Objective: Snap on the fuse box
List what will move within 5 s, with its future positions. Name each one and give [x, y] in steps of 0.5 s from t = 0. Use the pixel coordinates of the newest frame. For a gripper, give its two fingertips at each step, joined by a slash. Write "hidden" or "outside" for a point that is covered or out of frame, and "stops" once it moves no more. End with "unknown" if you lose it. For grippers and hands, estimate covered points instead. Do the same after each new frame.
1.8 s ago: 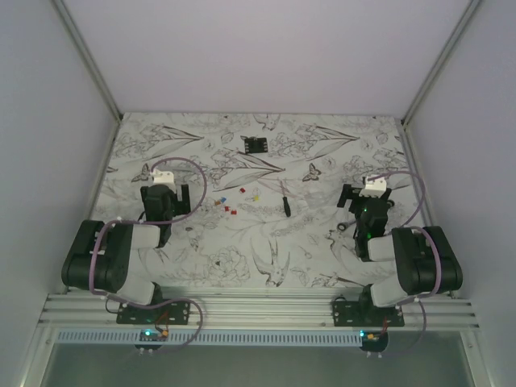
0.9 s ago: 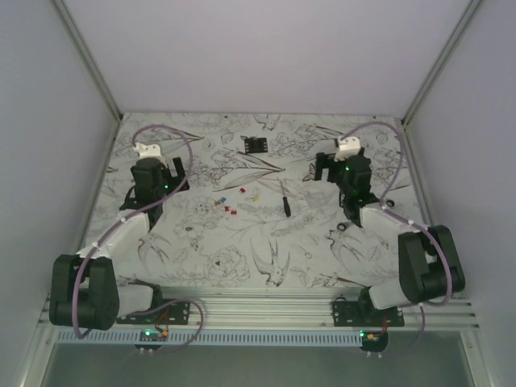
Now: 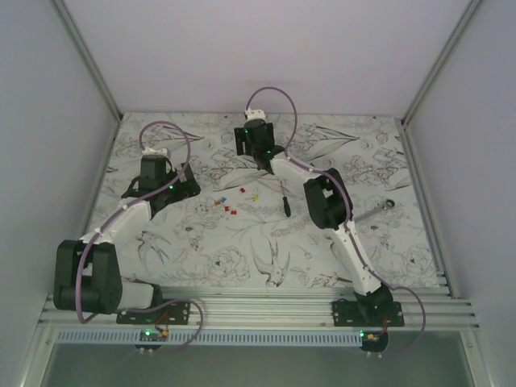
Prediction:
black fuse box: [256, 145] [256, 145] [260, 155] [272, 183] [271, 212] [263, 233] stops
black-handled screwdriver: [285, 201] [285, 201] [285, 201] [286, 205] [289, 210] hidden hidden [289, 210] stops
robot's left gripper: [174, 196]/[199, 188] [175, 198]/[200, 190] [177, 198]/[201, 188] [187, 202]/[210, 193] [193, 207]/[216, 199] [195, 216]/[217, 208] [197, 220]/[220, 213] [199, 215]/[216, 211] [204, 206]/[221, 204] [210, 204]/[221, 202] [213, 203]/[222, 202]
robot's right gripper: [242, 145]/[263, 142] [248, 146]/[263, 144] [255, 157]/[269, 155] [269, 184]/[283, 178] [269, 213]/[278, 202] [261, 241]/[271, 219] [268, 237]/[282, 216] [273, 227]/[291, 208] [284, 220]/[308, 206] [287, 215]/[311, 203] [287, 215]/[311, 203]

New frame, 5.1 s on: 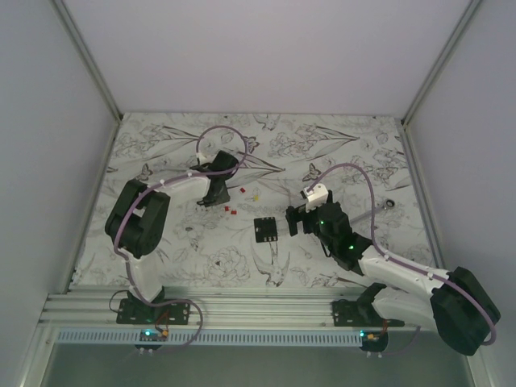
orange fuse: hidden hidden [217, 203] hidden hidden [231, 204] [235, 204] hidden hidden hidden hidden
robot's left gripper: [213, 204]/[221, 202] [214, 203]/[222, 201] [215, 203]/[220, 201] [217, 204]/[222, 202] [223, 202]/[226, 198] [229, 203]/[232, 199] [232, 204]/[234, 199] [233, 204]/[235, 199] [232, 204]/[235, 198] [218, 215]/[229, 202] [193, 226]/[218, 215]
robot's right gripper: [287, 215]/[311, 203] [287, 215]/[311, 203] [287, 215]/[311, 203] [280, 213]/[305, 203] [252, 215]/[270, 207] [237, 208]/[249, 203] [231, 205]/[239, 202] [233, 203]/[236, 202] [234, 201]/[234, 201] [245, 205]/[245, 205] [268, 206]/[268, 206]

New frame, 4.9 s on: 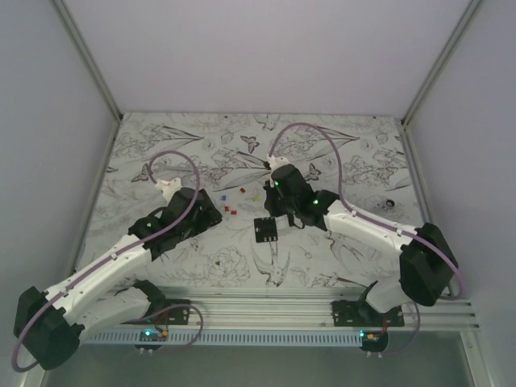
robot's left gripper: [197, 225]/[219, 213] [180, 230]/[209, 223] [176, 232]/[205, 227] [176, 232]/[205, 226] [176, 232]/[205, 226] [176, 232]/[205, 226] [176, 232]/[205, 226] [176, 233]/[205, 227] [176, 233]/[205, 227] [175, 235]/[204, 229] [178, 240]/[206, 232]
robot's right gripper: [266, 205]/[266, 205] [265, 214]/[265, 214] [263, 222]/[263, 222] [261, 222]/[261, 222] [260, 221]/[260, 221] [260, 221]/[260, 221] [262, 223]/[262, 223] [261, 222]/[261, 222] [263, 223]/[263, 223] stops

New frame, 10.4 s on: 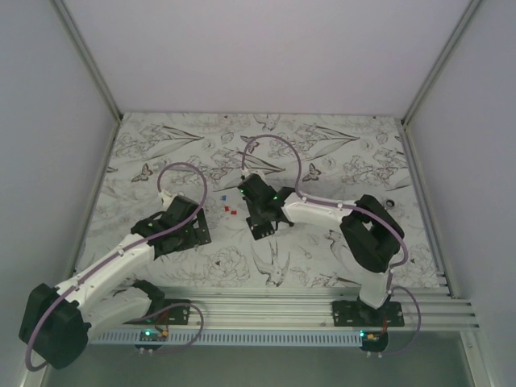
blue fuse: [223, 198] [223, 198] [223, 198] [223, 198] [222, 200] [221, 204] stops
robot's left gripper: [178, 245]/[206, 238] [179, 244]/[207, 236] [194, 220]/[220, 215] [221, 192]/[238, 194] [226, 191]/[238, 193] [222, 202]/[233, 203] [214, 206]/[226, 208] [218, 203]/[227, 207] [218, 204]/[226, 207] stops
robot's right gripper: [258, 220]/[258, 220] [258, 220]/[260, 219] [264, 219]/[274, 214] [286, 218]/[307, 211] [283, 215]/[306, 208] [283, 216]/[305, 209] [282, 218]/[304, 210] stops

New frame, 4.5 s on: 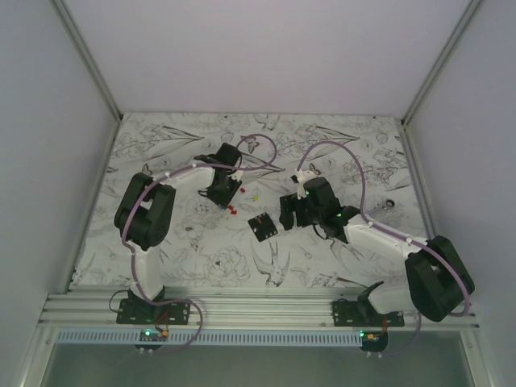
blue fuse: [222, 207] [222, 208] [223, 210] [223, 212] [227, 209] [232, 205] [234, 203] hidden hidden [248, 213] hidden
robot's left gripper: [220, 204]/[226, 208] [221, 205]/[227, 208] [221, 208]/[227, 212] [221, 210]/[228, 214] [224, 210]/[228, 212] [225, 208]/[229, 210] [235, 200]/[240, 201] [241, 204]/[246, 202] [247, 208]/[251, 206] [248, 208]/[254, 205] [243, 205]/[256, 212]
robot's right gripper: [280, 219]/[302, 211] [280, 220]/[302, 212] [280, 221]/[302, 213] [280, 221]/[302, 213] [280, 221]/[302, 213] [273, 218]/[293, 210] [258, 221]/[274, 212] [250, 220]/[259, 211] [248, 216]/[252, 211] [250, 214]/[250, 214] [257, 217]/[257, 217]

